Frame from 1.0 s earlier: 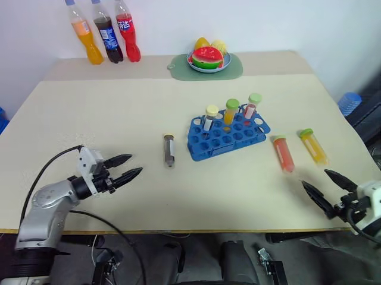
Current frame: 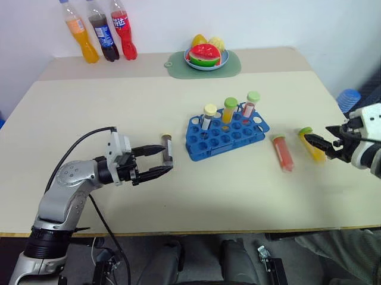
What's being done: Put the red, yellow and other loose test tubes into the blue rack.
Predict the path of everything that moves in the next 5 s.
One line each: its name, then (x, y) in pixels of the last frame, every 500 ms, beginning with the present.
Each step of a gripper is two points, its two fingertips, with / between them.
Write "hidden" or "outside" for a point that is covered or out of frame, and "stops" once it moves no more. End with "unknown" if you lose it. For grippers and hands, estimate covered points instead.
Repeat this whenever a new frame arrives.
red test tube with green cap: (283, 153) (283, 153) (275, 153) (286, 152) (260, 118) (252, 110) (250, 109) (250, 111) (250, 116) stops
yellow test tube with green cap: (313, 145) (313, 145) (313, 145) (313, 145) (313, 145) (306, 140) (302, 140) stops
dark test tube with cream cap: (168, 150) (166, 150) (166, 150) (166, 150) (166, 150) (162, 150) stops
left gripper: (166, 148)/(173, 167) (170, 154)/(177, 173) (173, 154)/(179, 174) (171, 155)/(179, 175) (170, 150)/(178, 169) (171, 146)/(179, 165) (171, 146)/(180, 165) (176, 148)/(184, 168) (183, 153)/(189, 174) (188, 156)/(193, 178) (187, 157)/(192, 180)
right gripper: (304, 135)/(325, 128) (283, 141)/(299, 137) (266, 147)/(274, 146) (272, 148)/(282, 143) (249, 111)/(263, 106) (243, 100)/(258, 97) (243, 98)/(257, 97) (258, 109)/(275, 106) (282, 126)/(304, 120) (294, 138)/(316, 132) (293, 142)/(305, 135)

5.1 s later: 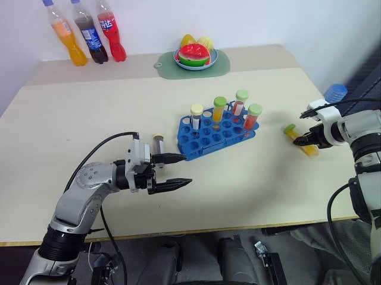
red test tube with green cap: (251, 119) (251, 119) (249, 119) (248, 119) (249, 120) (255, 123) (256, 124) (258, 125) stops
yellow test tube with green cap: (301, 140) (291, 168) (247, 139) (226, 119) (228, 126) (231, 129) (232, 129) (235, 130) stops
dark test tube with cream cap: (160, 151) (160, 151) (158, 151) (157, 151) (158, 151) (161, 150) (162, 150) (167, 139) (187, 126) (213, 130) (214, 132)
left gripper: (187, 157)/(192, 180) (186, 155)/(192, 177) (186, 148)/(193, 168) (184, 145)/(193, 164) (177, 145)/(183, 160) (157, 138)/(154, 143) (164, 142)/(166, 146) (168, 132)/(173, 137) (189, 119)/(195, 125) (213, 123)/(222, 130) (214, 126)/(226, 139)
right gripper: (293, 142)/(303, 136) (283, 172)/(292, 161) (239, 140)/(252, 133) (216, 119)/(232, 115) (216, 141)/(237, 131) (244, 180)/(258, 156) (249, 178)/(262, 151) (248, 175)/(262, 149) (245, 175)/(264, 153) (243, 179)/(266, 160) (243, 178)/(268, 160)

